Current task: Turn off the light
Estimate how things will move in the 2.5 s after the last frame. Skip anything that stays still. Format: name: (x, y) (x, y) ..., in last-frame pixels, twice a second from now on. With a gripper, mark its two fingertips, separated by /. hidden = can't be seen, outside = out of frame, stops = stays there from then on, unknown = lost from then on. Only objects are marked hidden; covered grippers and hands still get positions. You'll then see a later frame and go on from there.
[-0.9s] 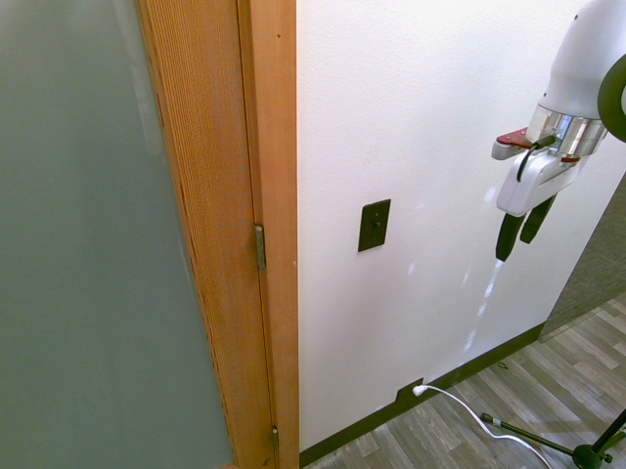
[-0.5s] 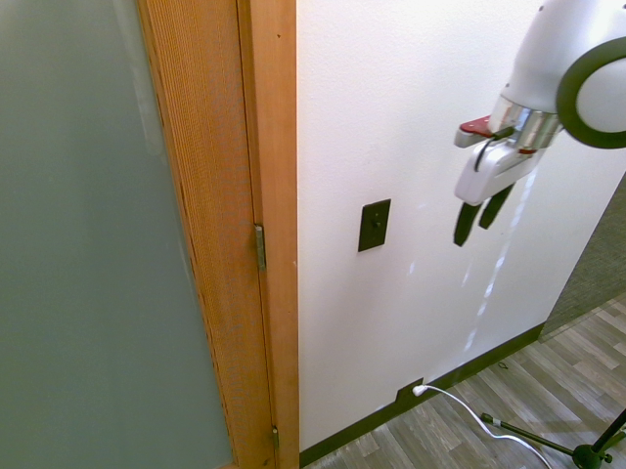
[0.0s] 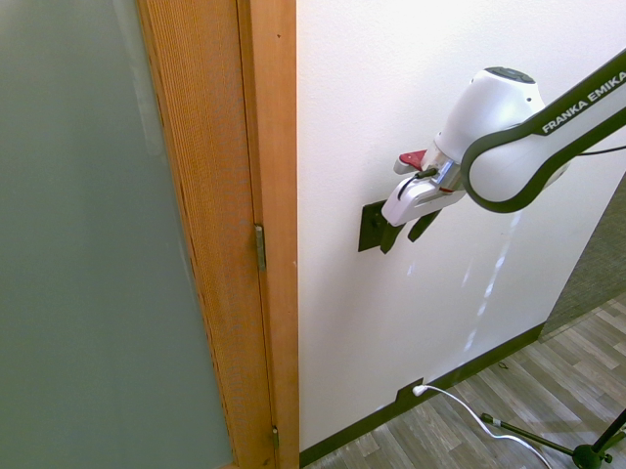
robot gripper: (383, 253)/(411, 240) (373, 241)/(402, 233) (370, 233)/(395, 228) (377, 227)/(382, 226) (374, 233)/(379, 231) (372, 236)/(378, 234)

